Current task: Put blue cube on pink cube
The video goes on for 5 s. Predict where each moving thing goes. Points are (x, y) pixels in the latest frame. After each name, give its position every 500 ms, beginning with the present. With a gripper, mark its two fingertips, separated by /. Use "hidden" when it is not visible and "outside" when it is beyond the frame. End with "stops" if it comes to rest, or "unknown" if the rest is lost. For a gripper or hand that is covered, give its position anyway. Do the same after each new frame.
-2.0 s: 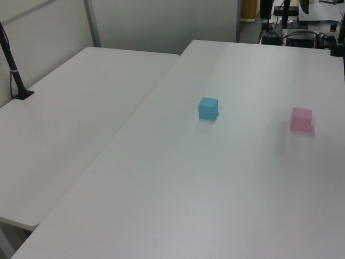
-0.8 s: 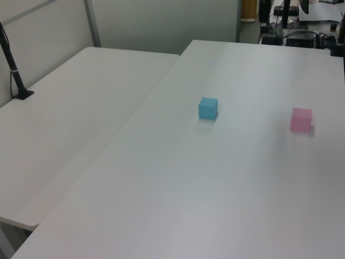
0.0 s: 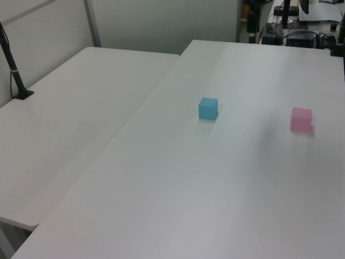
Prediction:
blue cube: (208, 108) (208, 108) (208, 108) (208, 108) (208, 108) (208, 108) (207, 106) (206, 86) (218, 57) (250, 50) (292, 57)
gripper: (257, 33)/(254, 43) (235, 47)/(229, 58) (219, 69)/(212, 81) (216, 86)/(209, 99) (215, 94)/(208, 107) (213, 99)/(206, 112) (210, 105)/(206, 113) (208, 83)/(203, 91) (220, 55)/(215, 63) (250, 47)/(246, 55) (298, 57)/(296, 65)

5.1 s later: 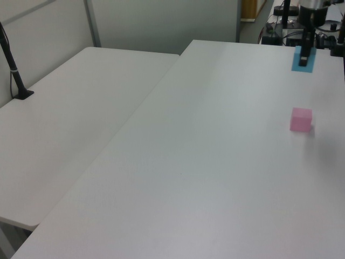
blue cube: (303, 59) (310, 70) (310, 90) (305, 100) (303, 100) (303, 103) stops
gripper: (304, 58)/(303, 66) (311, 66)/(310, 74) (311, 90)/(311, 100) (303, 98)/(302, 108) (303, 98)/(302, 107) (303, 98)/(303, 109) (304, 94)/(303, 109) (306, 75)/(304, 90) (315, 26)/(312, 39) (291, 16)/(287, 28) (270, 28)/(265, 40)

